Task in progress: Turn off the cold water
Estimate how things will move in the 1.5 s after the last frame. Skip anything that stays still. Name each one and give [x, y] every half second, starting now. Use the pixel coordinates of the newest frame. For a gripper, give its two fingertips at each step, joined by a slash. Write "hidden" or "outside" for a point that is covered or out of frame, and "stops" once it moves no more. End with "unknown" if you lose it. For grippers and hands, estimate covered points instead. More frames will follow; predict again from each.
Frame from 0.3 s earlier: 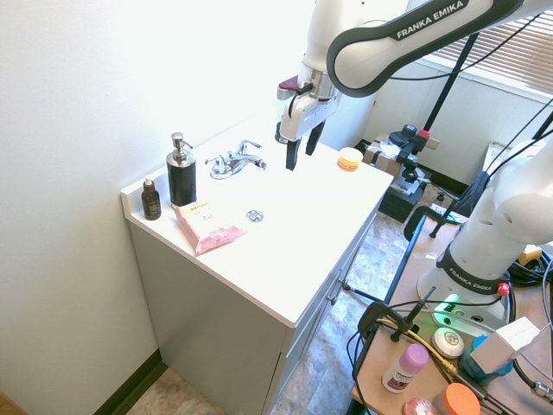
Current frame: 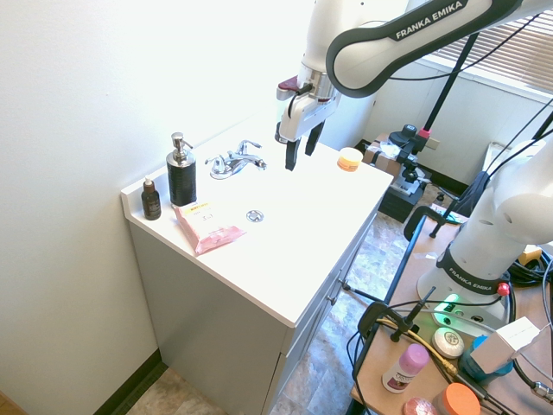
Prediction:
robot gripper: [290, 169]/[308, 154] [259, 146]/[284, 134] [251, 150]/[276, 139] [259, 145]/[282, 135]

